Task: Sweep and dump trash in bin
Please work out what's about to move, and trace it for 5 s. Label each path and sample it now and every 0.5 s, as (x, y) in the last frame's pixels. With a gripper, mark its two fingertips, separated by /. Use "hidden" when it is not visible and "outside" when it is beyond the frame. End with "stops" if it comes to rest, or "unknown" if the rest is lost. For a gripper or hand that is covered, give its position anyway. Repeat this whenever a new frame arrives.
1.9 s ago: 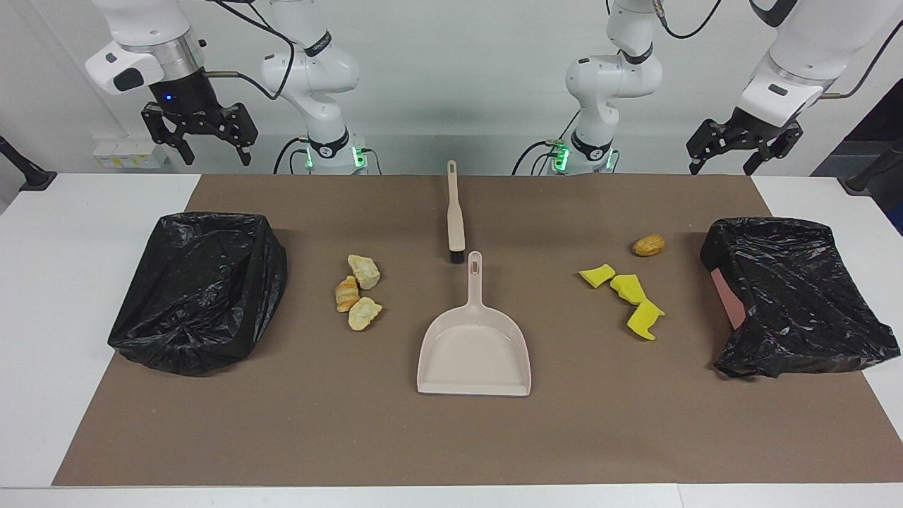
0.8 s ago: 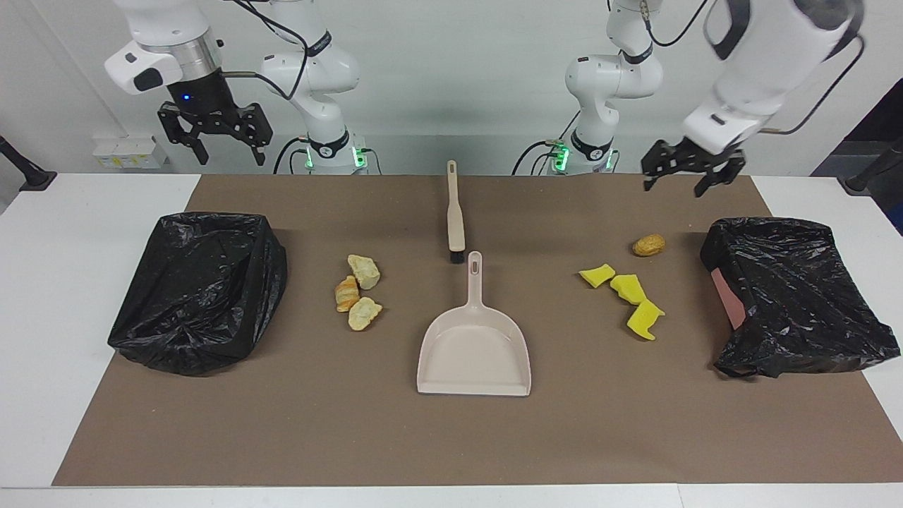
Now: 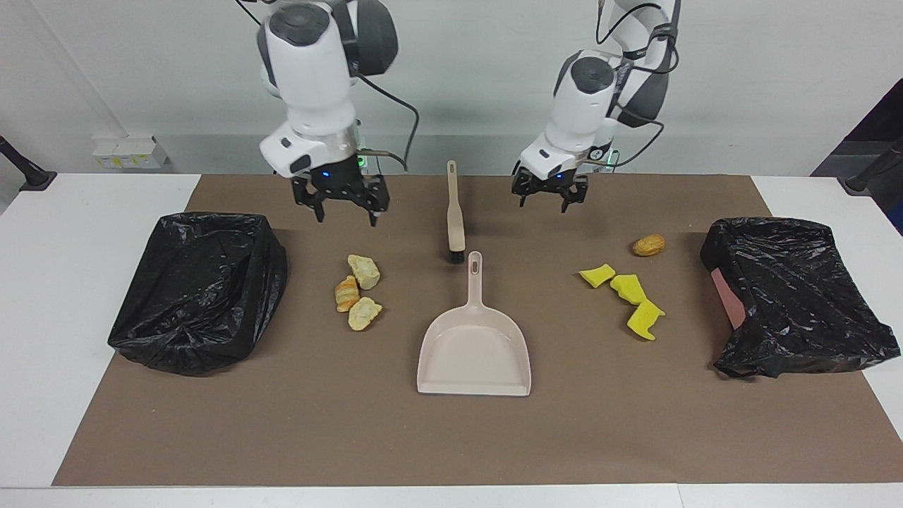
beige dustpan: (474, 341) (474, 341) (474, 341) (474, 341) (477, 342) (480, 342) (482, 343) (468, 312) (453, 295) stops
beige hand brush: (456, 216) (456, 216) (456, 216) (456, 216) (481, 225) (506, 234) (531, 243) (606, 237) (654, 218) (650, 212) (639, 237)
robot's left gripper: (523, 205)/(561, 210) (463, 192)/(498, 197) (439, 185)/(472, 189) (440, 191)/(465, 193) (454, 199)/(462, 199) (483, 203)/(492, 202) (514, 217)/(523, 215) (580, 216)/(588, 212) (624, 200)/(631, 193) (623, 195)/(629, 189) (602, 228)/(608, 223)
robot's right gripper: (322, 219)/(371, 223) (404, 264)/(449, 270) (456, 270)/(497, 274) (457, 278)/(491, 281) (462, 282)/(484, 284) (463, 286)/(476, 287) (441, 280)/(454, 276) (403, 282)/(410, 272) (388, 288)/(390, 276) stops

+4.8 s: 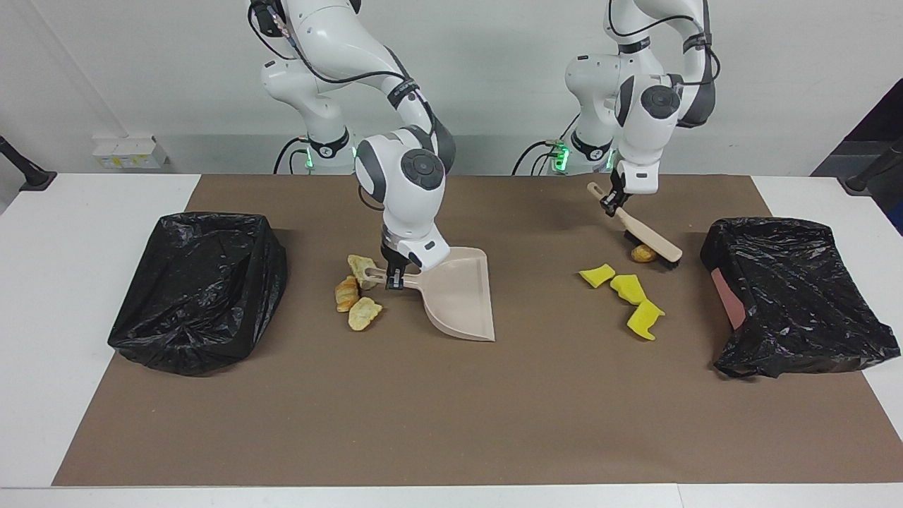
beige hand brush: (641, 230) (635, 248) (634, 265) (669, 271) (634, 283) (560, 280) (497, 267) (513, 246) (544, 234) (566, 224) (538, 229)
yellow sponge piece: (597, 275) (591, 279) (586, 282) (586, 282) (583, 280) (551, 261) (546, 260) (546, 260) (546, 260) (542, 261) (515, 267)
yellow sponge piece: (628, 288) (621, 297) (614, 306) (614, 306) (584, 306) (517, 303) (463, 303) (444, 307) stops
yellow sponge piece: (645, 319) (646, 326) (646, 333) (646, 333) (610, 333) (540, 329) (497, 323) (480, 314) stops
brown bread roll: (645, 253) (642, 276) (639, 299) (643, 296) (609, 298) (540, 291) (482, 288) (453, 276) stops
robot's left gripper: (610, 216)/(616, 211) (583, 244)/(589, 239) (602, 241)/(610, 237) (652, 242)/(660, 240) (623, 259)/(633, 259) (553, 251)/(562, 251) (487, 239)/(496, 240) (498, 216)/(507, 216) (540, 200)/(549, 199) (545, 202)/(553, 199) (515, 227)/(523, 225)

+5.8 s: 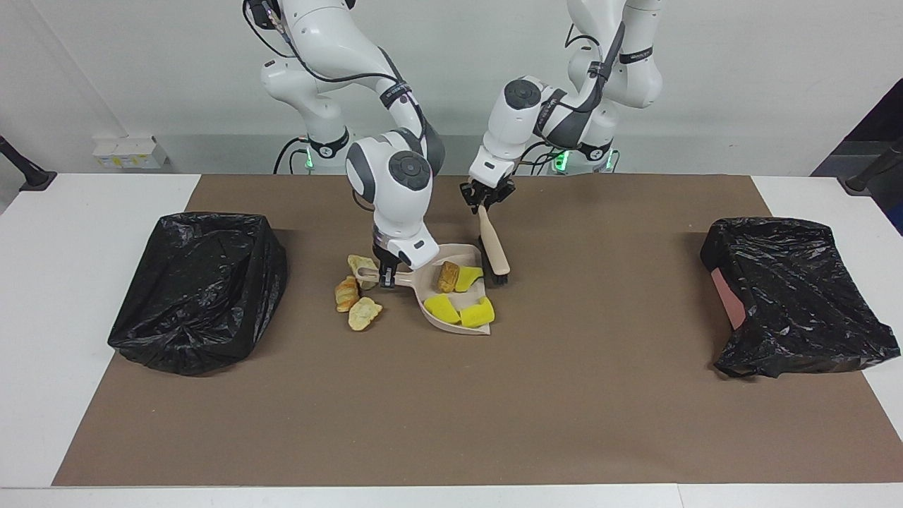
beige dustpan: (446, 289) (412, 295) (319, 281) (207, 240) (154, 238) (143, 252) (125, 239) (108, 227) (127, 226) (196, 242) (300, 271)
beige hand brush: (491, 238) (511, 236) (485, 214) (480, 212) stops
yellow sponge piece: (468, 278) (440, 283) (351, 271) (240, 226) (189, 226) (189, 249) (200, 264) (189, 274) stops
yellow sponge piece: (442, 308) (407, 314) (306, 304) (186, 260) (129, 254) (127, 266) (153, 265) (165, 263) (168, 269) (155, 288) (155, 288)
yellow sponge piece: (477, 313) (445, 323) (346, 311) (224, 261) (167, 257) (166, 280) (180, 295) stops
brown bread roll: (447, 277) (419, 281) (327, 267) (214, 224) (165, 221) (175, 238) (227, 248) (237, 246) (237, 246) (237, 246) hidden
robot's left gripper: (473, 213)/(482, 212) (491, 210)/(500, 209) (466, 191)/(474, 190) (462, 193)/(478, 191) (474, 211)/(504, 203) (526, 229)/(559, 223) (602, 227)/(639, 224) (650, 211)/(695, 211) (681, 214)/(730, 214) stops
robot's right gripper: (383, 287)/(384, 276) (346, 288)/(349, 276) (241, 273)/(246, 262) (125, 229)/(134, 217) (62, 209)/(73, 199) (62, 206)/(75, 196) (41, 187)/(54, 177) (22, 169)/(35, 159) (38, 166)/(51, 156) (113, 183)/(126, 175) (229, 213)/(243, 207)

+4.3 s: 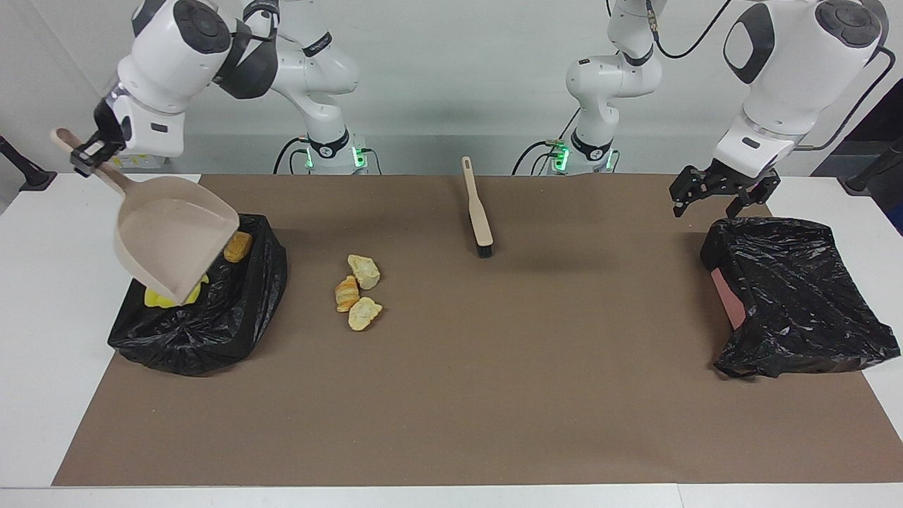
beige dustpan: (167, 233) (264, 262) (378, 290) (425, 310) (466, 329) (483, 341) (492, 348) stops
robot's left gripper: (680, 213)/(729, 214) (682, 210)/(731, 210) (681, 201)/(730, 202) (679, 200)/(728, 202) (677, 198)/(726, 199) (678, 196)/(727, 197) (678, 196)/(727, 197) (678, 193)/(727, 194) (665, 207)/(713, 211) (599, 257)/(646, 263) (526, 283)/(569, 285)
robot's right gripper: (82, 172)/(95, 163) (191, 207)/(205, 200) (325, 229)/(339, 224) (427, 243)/(441, 244) (470, 262)/(484, 265) (476, 276)/(489, 277) (474, 283)/(487, 283) (474, 289)/(490, 288) (463, 264)/(496, 261) (446, 176)/(478, 171) (450, 163)/(477, 158)

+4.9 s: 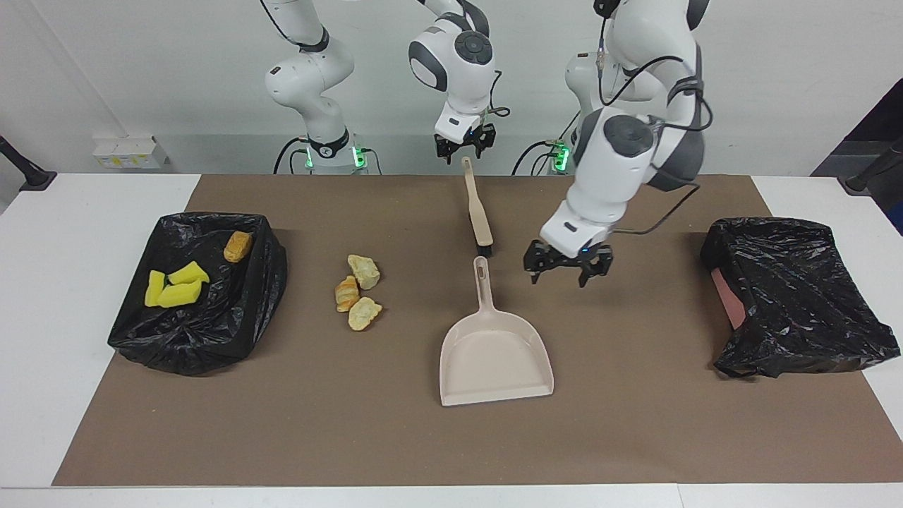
beige dustpan: (495, 350) (495, 350) (498, 351) (506, 354) (525, 351) (514, 339) (495, 315) (469, 292) (453, 282) stops
beige hand brush: (478, 212) (478, 212) (478, 212) (476, 208) (440, 196) (378, 197) (330, 217) (329, 235) (343, 250) (395, 258) (420, 251)
pale bread piece: (364, 271) (364, 271) (364, 271) (364, 271) (364, 271) (364, 271) (364, 271) (364, 271) (367, 272) (419, 280) (458, 282)
orange striped bread piece: (347, 294) (347, 294) (347, 294) (347, 294) (347, 294) (347, 294) (347, 294) (347, 294) (347, 294) (402, 300) (455, 302)
robot's left gripper: (534, 282)/(577, 284) (480, 285)/(520, 285) (475, 292)/(501, 290) (483, 294)/(496, 293) (521, 295)/(535, 295) (538, 277)/(551, 282) (544, 272)/(552, 282) (519, 255)/(524, 266) (502, 251)/(506, 261) stops
robot's right gripper: (449, 162)/(477, 157) (459, 179)/(483, 174) (463, 181)/(477, 178) (466, 178)/(475, 177) (443, 158)/(452, 159) (384, 161)/(394, 164) (348, 176)/(357, 180) (346, 197)/(355, 201) (360, 214)/(369, 216) (399, 222)/(409, 223) (429, 208)/(439, 207)

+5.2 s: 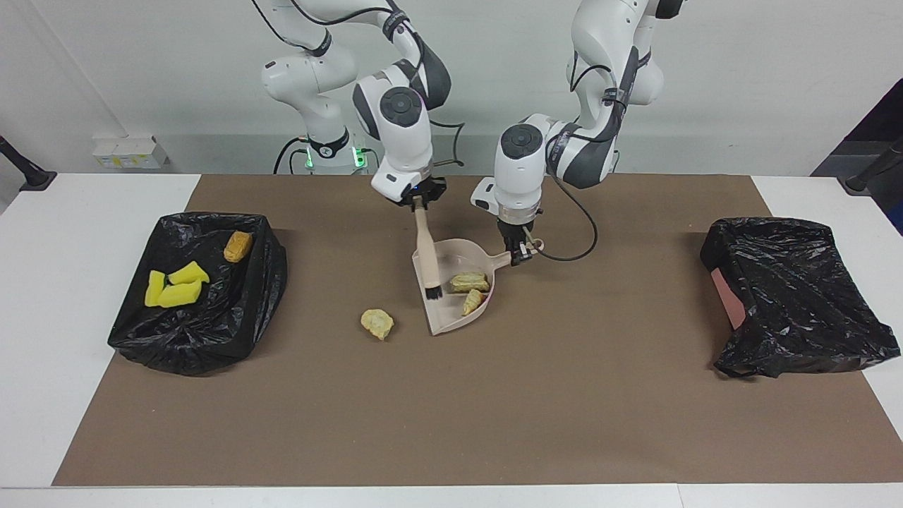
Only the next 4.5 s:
beige dustpan: (460, 282) (467, 289) (467, 289) (467, 285) (472, 287) (495, 300) (547, 296) (632, 288) (728, 265) (801, 252)
beige hand brush: (426, 247) (347, 290) (355, 297) (406, 277) (419, 260) (397, 238) (441, 201) (460, 193) stops
pale bread piece: (470, 282) (478, 288) (478, 288) (478, 284) (481, 286) (506, 297) (559, 293) (644, 287) (742, 265) (818, 250)
orange striped bread piece: (473, 302) (482, 307) (483, 308) (483, 303) (487, 306) (515, 322) (569, 321) (654, 315) (755, 291) (833, 273)
pale bread piece: (377, 323) (377, 323) (382, 323) (430, 306) (457, 298) (481, 313) (529, 310) (614, 301) (716, 277) (787, 266)
robot's left gripper: (509, 255)/(514, 265) (518, 260)/(523, 270) (519, 261)/(524, 271) (519, 257)/(524, 267) (521, 263)/(526, 273) (547, 273)/(554, 283) (603, 266)/(610, 278) (691, 265)/(699, 278) (802, 242)/(812, 254) (887, 219)/(897, 230)
robot's right gripper: (414, 210)/(424, 208) (332, 247)/(343, 245) (332, 257)/(342, 256) (384, 236)/(394, 234) (397, 221)/(407, 218) (386, 197)/(397, 197) (429, 166)/(439, 165) (454, 154)/(463, 154) (456, 164)/(465, 163) (452, 165)/(466, 164)

